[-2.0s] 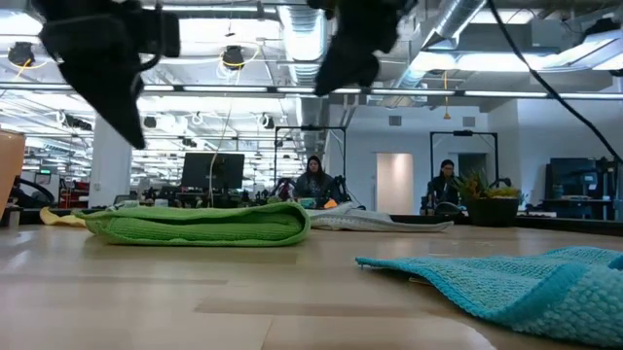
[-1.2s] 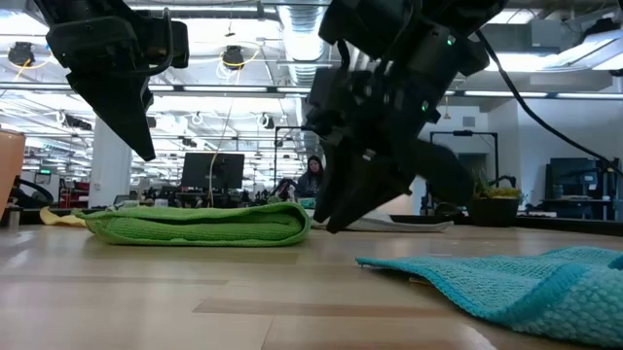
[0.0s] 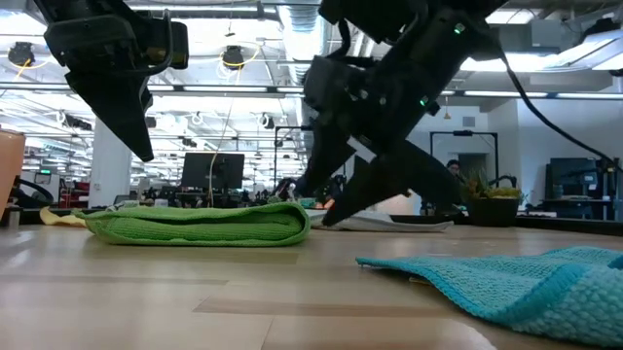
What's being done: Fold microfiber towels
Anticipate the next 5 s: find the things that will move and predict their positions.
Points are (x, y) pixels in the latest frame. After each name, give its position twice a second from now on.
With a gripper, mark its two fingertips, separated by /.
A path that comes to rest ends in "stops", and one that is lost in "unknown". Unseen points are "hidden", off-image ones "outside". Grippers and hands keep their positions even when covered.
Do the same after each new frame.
green microfiber towel: (198, 225) (198, 225) (197, 223) (198, 219) (199, 211) (193, 189) (180, 167) (174, 143) (152, 109) (119, 71) (85, 33)
robot's left gripper: (149, 160)/(147, 157) (146, 161)/(143, 157) (146, 161)/(143, 157) (146, 161)/(143, 157) (134, 159)/(128, 153) (87, 124)/(76, 113) (46, 108)/(27, 93) (43, 100)/(25, 82) (73, 87)/(62, 71) (54, 86)/(47, 73) (25, 61)/(11, 39)
robot's right gripper: (327, 224)/(303, 194) (310, 234)/(285, 201) (297, 230)/(276, 204) (281, 217)/(280, 216) (282, 209)/(282, 209) (249, 152)/(249, 152) (228, 104)/(228, 104) (212, 62)/(212, 62) (211, 49)/(211, 49) outside outside

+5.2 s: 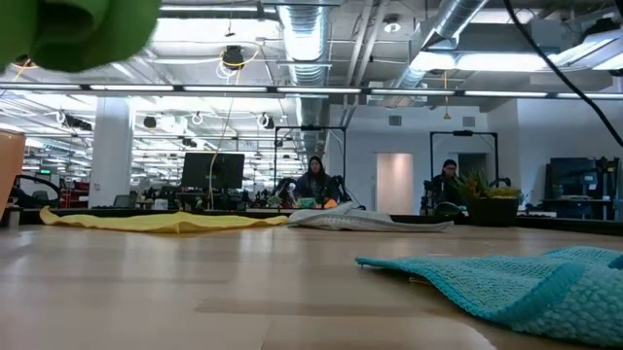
green microfiber towel: (72, 17) (78, 13) (88, 12) (115, 23) (119, 25) (118, 30) (120, 37) (121, 40) (119, 41) (122, 41) (124, 44)
robot's left gripper: (21, 56)/(4, 33) (36, 25)/outside outside outside outside outside outside outside outside outside outside

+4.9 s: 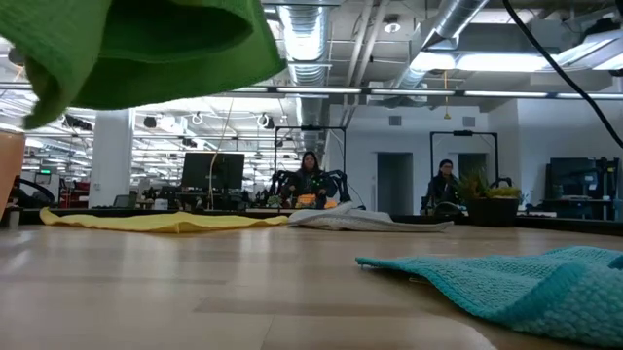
green microfiber towel: (126, 42) (124, 50) (126, 55) (105, 53) (36, 48) hidden hidden hidden hidden hidden (5, 51)

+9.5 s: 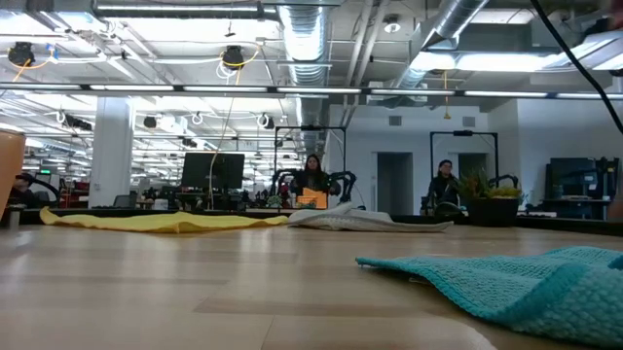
robot's right gripper: outside outside outside outside outside outside outside outside/(27, 18) outside outside outside

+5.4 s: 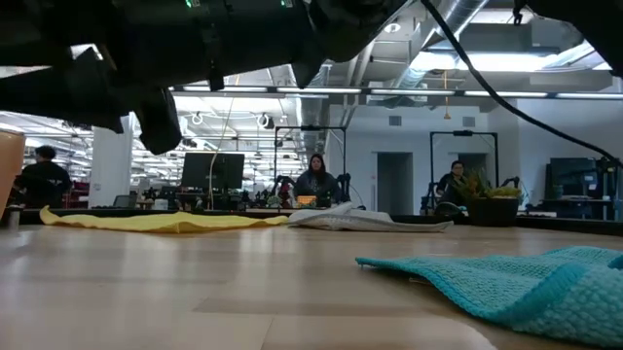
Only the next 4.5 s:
robot's right gripper: outside outside/(0, 83) (38, 4)/(73, 33) outside outside/(200, 2) outside (219, 116)/(222, 106) (179, 203)/(185, 191) (173, 212)/(176, 202) (174, 240)/(178, 227)

